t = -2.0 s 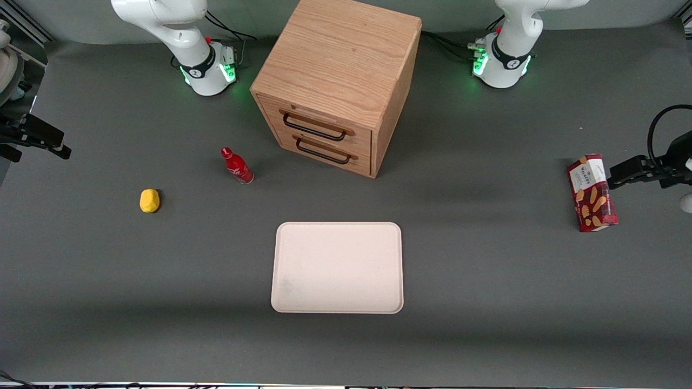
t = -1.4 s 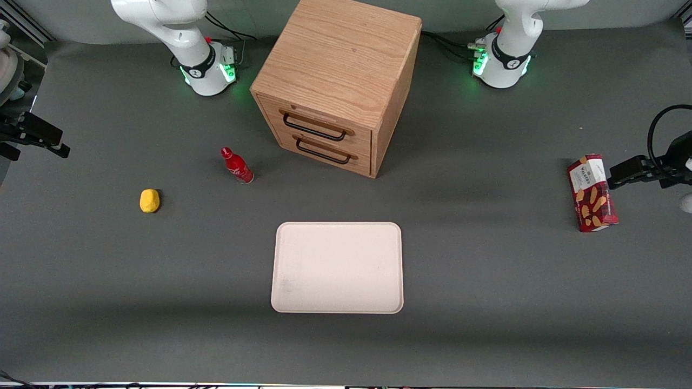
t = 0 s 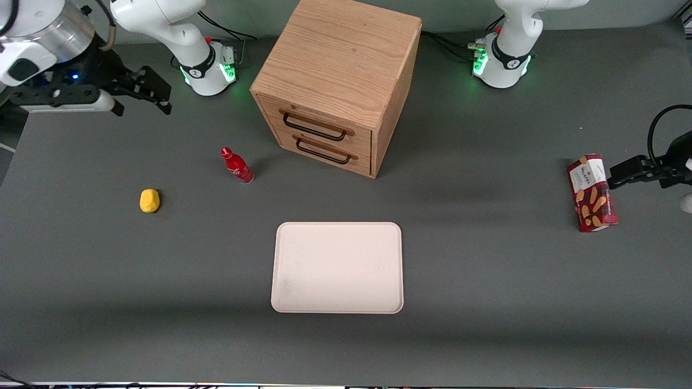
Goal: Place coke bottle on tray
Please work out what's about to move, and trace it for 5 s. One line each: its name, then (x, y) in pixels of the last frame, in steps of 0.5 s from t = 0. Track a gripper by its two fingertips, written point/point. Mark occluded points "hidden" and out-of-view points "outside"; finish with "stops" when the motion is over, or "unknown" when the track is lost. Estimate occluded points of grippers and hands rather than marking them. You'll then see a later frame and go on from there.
red coke bottle: (237, 165) (237, 165) (237, 165) (237, 165) (237, 165) (237, 165) (237, 165) (237, 165) (236, 165) (230, 165) (211, 155)
gripper: (124, 112)/(168, 111) (146, 88)/(188, 83) (149, 80)/(190, 75) (172, 104)/(209, 99) (192, 129)/(225, 124) (206, 147)/(237, 142) (211, 155)/(242, 151) (213, 156)/(242, 152) (223, 157)/(234, 155) (221, 157)/(231, 155) (194, 149)/(206, 148)

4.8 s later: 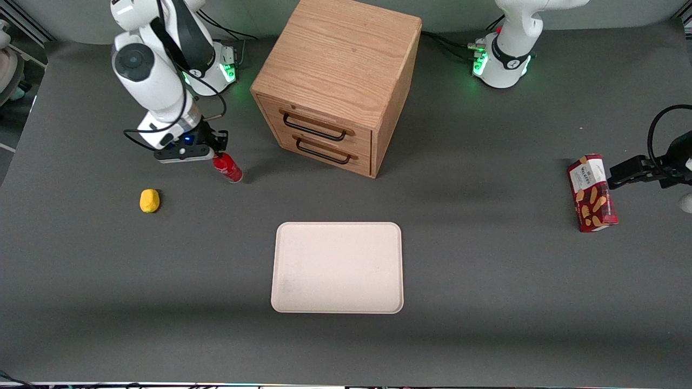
red coke bottle: (226, 165) (194, 144) (183, 136) (205, 176) (229, 214) (254, 229) (276, 248) (285, 258) stops
gripper: (210, 156)/(221, 155) (174, 131)/(187, 131) (158, 118)/(171, 117) (176, 159)/(190, 159) (207, 210)/(221, 209) (247, 225)/(261, 226) (256, 242)/(269, 243) (270, 258)/(281, 258) (273, 257)/(284, 258) (270, 257)/(287, 258) (261, 255)/(294, 259)

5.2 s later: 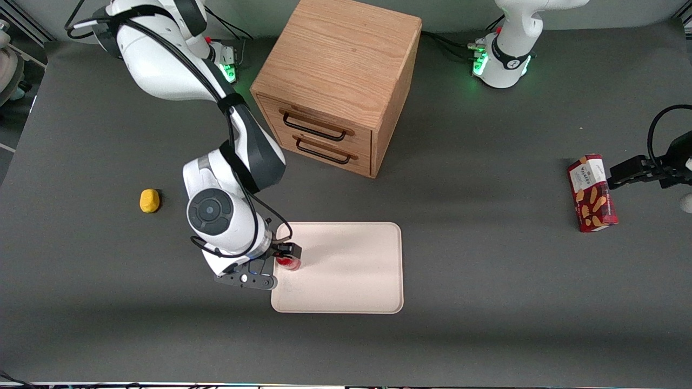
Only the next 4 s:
gripper: (259, 252)/(292, 257) (233, 215)/(272, 219) (191, 171)/(233, 175) (112, 155)/(154, 156) (61, 157)/(103, 156) (51, 162)/(93, 160) stops

